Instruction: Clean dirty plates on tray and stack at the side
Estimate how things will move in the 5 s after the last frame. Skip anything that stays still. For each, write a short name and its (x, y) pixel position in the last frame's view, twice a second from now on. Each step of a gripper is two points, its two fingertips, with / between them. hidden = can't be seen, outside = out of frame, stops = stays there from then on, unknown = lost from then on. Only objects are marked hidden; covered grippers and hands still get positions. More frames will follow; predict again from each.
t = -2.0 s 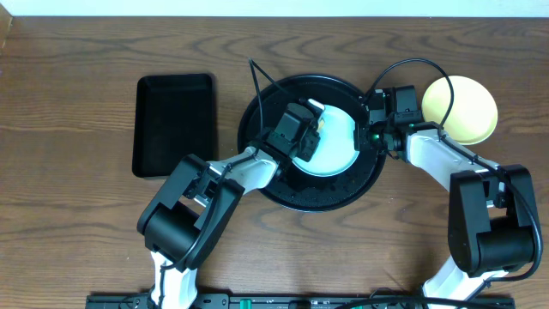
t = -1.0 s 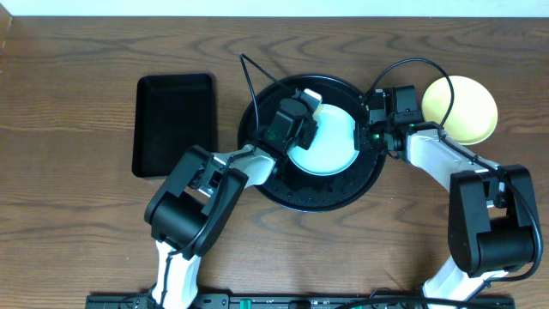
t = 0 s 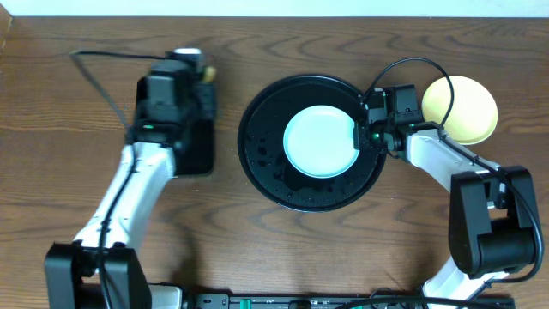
pale mint plate: (321, 142) (323, 120) (322, 90) (356, 78) (411, 84) (466, 91) (461, 107) stops
green and yellow sponge: (199, 85) (180, 109) (181, 121) (179, 123) (178, 123) (177, 124) (177, 124) (176, 126) (174, 129) stops
robot's left gripper: (202, 81)/(205, 81) (181, 106)/(183, 105) (184, 114)/(186, 114) (179, 118)/(181, 118) (178, 118)/(180, 118) (178, 119)/(180, 118) (177, 119)/(181, 118) (164, 120)/(194, 116) stops
robot's right gripper: (355, 131)/(355, 131) (365, 88)/(365, 88) (346, 83)/(346, 83) (357, 84)/(357, 84) (454, 78)/(454, 78) (504, 105)/(504, 105) (465, 92)/(484, 103) (370, 112)/(401, 114) (355, 125)/(387, 125) stops

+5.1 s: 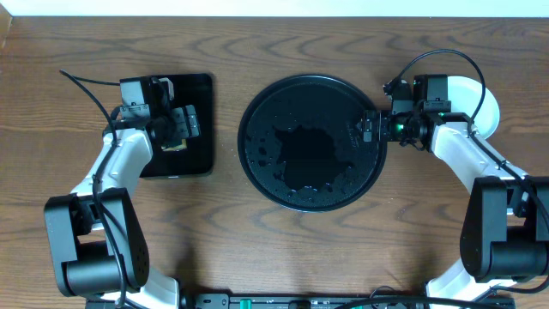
robot's left gripper: (162, 120)/(196, 116) (162, 120)/(196, 116) (162, 120)/(196, 116) (162, 120)/(196, 116) (162, 120)/(196, 116) (162, 120)/(196, 116) (162, 120)/(196, 116) (162, 120)/(196, 116) (162, 120)/(196, 116) (157, 119)/(193, 114) (78, 120)/(142, 120)
robot's right gripper: (355, 125)/(387, 125) (355, 125)/(388, 125) (355, 125)/(388, 125) (374, 96)/(414, 90) (425, 139)/(496, 110) (413, 170)/(477, 156) (396, 175)/(448, 162) (389, 183)/(436, 170) stops

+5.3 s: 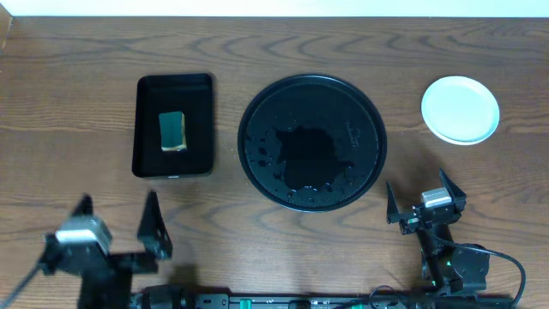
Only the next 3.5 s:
robot's left gripper: (86, 189)/(149, 188) (136, 176)/(187, 184) (150, 160)/(199, 172) (161, 168)/(203, 175) (159, 172)/(201, 177) stops

